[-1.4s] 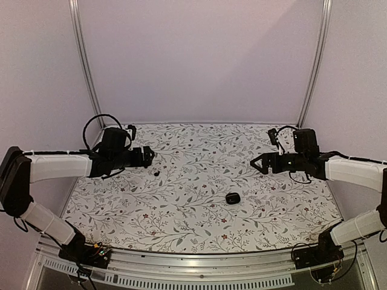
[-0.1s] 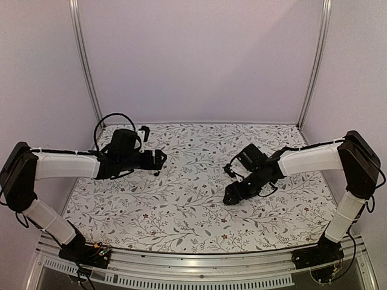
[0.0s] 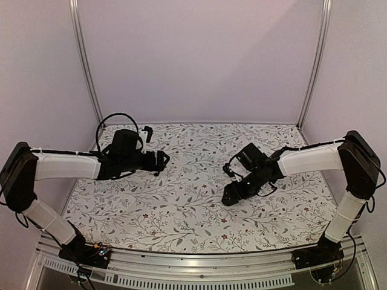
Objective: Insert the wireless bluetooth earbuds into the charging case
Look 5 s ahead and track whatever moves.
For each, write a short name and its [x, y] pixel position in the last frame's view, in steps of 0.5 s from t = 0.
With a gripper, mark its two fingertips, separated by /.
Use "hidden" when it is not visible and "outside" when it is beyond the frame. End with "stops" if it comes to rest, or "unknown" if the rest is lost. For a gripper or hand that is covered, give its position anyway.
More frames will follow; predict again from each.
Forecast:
black charging case: [230, 200] [227, 201] [224, 203] [222, 204] [222, 204] [221, 203] [223, 201] [226, 198] [228, 195] [229, 192] [229, 190]
robot's left gripper: [149, 156]/[169, 159] [179, 170]/[195, 182] [205, 186]/[212, 205] [217, 192]/[220, 209] [219, 197]/[221, 211] [221, 199]/[223, 209] [217, 188]/[220, 200] [224, 190]/[226, 202] [228, 190]/[230, 203] [228, 186]/[231, 199] [227, 184]/[231, 197]
robot's right gripper: [223, 202]/[236, 197] [222, 211]/[233, 208] [238, 188]/[247, 189] [243, 190]/[251, 192] [244, 189]/[251, 192] [244, 192]/[250, 195] [241, 192]/[245, 194] [235, 194]/[236, 195] [230, 195]/[231, 197] stops

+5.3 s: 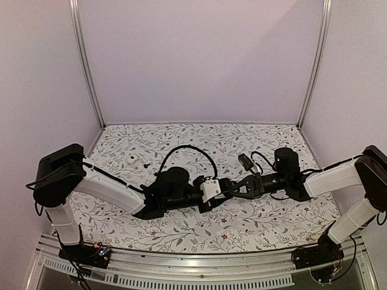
black charging case: [230, 189] [229, 189] [228, 189] [226, 192] [224, 194] [224, 193] [222, 196] stops
robot's left gripper: [228, 184]/[231, 197] [223, 181]/[228, 202] [208, 181]/[213, 200] [212, 181]/[216, 199] [217, 178]/[221, 195] [216, 177]/[221, 192] [212, 170]/[217, 185] [213, 173]/[217, 189] [218, 177]/[221, 193] [219, 179]/[222, 195] [216, 173]/[220, 188]
robot's right gripper: [229, 192]/[229, 194] [229, 194]/[229, 194] [227, 193]/[227, 191] [225, 197]/[225, 193] [223, 200]/[223, 196] [222, 198]/[222, 194] stops

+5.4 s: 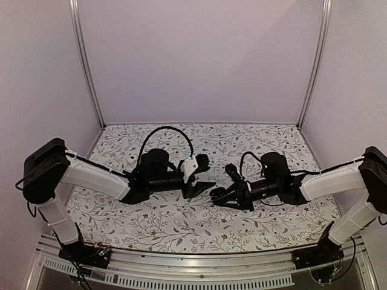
robot's left gripper: [209, 169]/[214, 183] [177, 148]/[187, 155] [145, 156]/[155, 157] [141, 160]/[150, 161] [143, 164]/[150, 165] [143, 165]/[148, 165] [144, 164]/[148, 164] [155, 165]/[158, 166] [152, 164]/[158, 166] [150, 168]/[155, 170] [153, 168]/[155, 169]

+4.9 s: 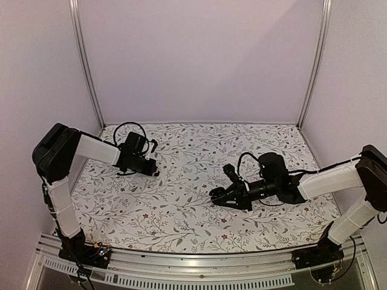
black charging case: [218, 195] [219, 193] [220, 191] [221, 190] [223, 190] [223, 188] stops
black earbud: [157, 173] [166, 180] [175, 186] [176, 191] [174, 193] [171, 189] [170, 188] [170, 188] [171, 189] stops
robot's left gripper: [152, 168]/[155, 169] [156, 168]/[158, 168] [173, 179]/[174, 180] [171, 191]/[176, 196] [164, 187]/[172, 195] [157, 182]/[164, 188] [159, 171]/[167, 175] [165, 179]/[173, 181] [169, 186]/[175, 187] [174, 185]/[179, 187] [172, 186]/[177, 188]
robot's right gripper: [218, 203]/[218, 199] [217, 202]/[217, 198] [220, 198]/[220, 194] [221, 197]/[222, 193] [223, 197]/[223, 193] [223, 196]/[224, 192] stops

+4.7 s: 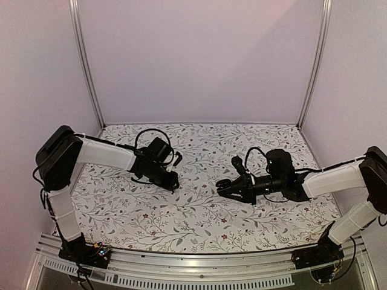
black charging case: [224, 186] [224, 186] [224, 186] [224, 186] [224, 186] [225, 183] [224, 181] [226, 179] [227, 178] [228, 177] [225, 186]
black earbud: [172, 191] [172, 191] [172, 191] [172, 191] hidden hidden [188, 161] [190, 162] [191, 163] [190, 162] [188, 163]
robot's left gripper: [174, 185]/[178, 187] [173, 187]/[177, 189] [174, 187]/[178, 188] [172, 186]/[176, 189] [173, 187]/[175, 189] [174, 181]/[177, 182] [185, 160]/[187, 162] [189, 159]/[191, 161] [190, 161]/[192, 163] [188, 160]/[190, 162] [185, 163]/[187, 165]
robot's right gripper: [223, 194]/[224, 190] [223, 194]/[224, 190] [223, 194]/[224, 190] [223, 194]/[224, 190] [223, 194]/[224, 190] [225, 193]/[226, 189] [223, 188]/[224, 183] [223, 187]/[225, 181] [225, 185]/[228, 179] [225, 183]/[228, 176] [219, 197]/[221, 189]

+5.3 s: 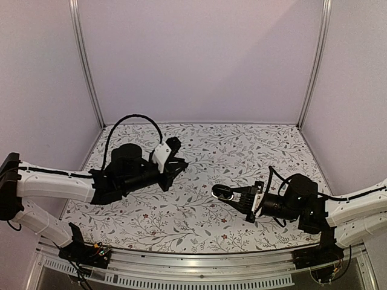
black charging case: [223, 193] [233, 175] [235, 178] stops
black earbud: [187, 164] hidden [175, 198] [173, 201] [172, 200] [173, 199] stops
robot's left gripper: [184, 161]/[186, 164] [184, 177]/[186, 178] [174, 194]/[176, 196] [172, 196]/[177, 203] [166, 187]/[175, 196] [166, 196]/[175, 204] [161, 193]/[169, 200] [166, 192]/[171, 198] [173, 196]/[176, 200] stops
robot's right gripper: [219, 197]/[221, 189] [228, 182]/[230, 175] [231, 184]/[233, 177] stops

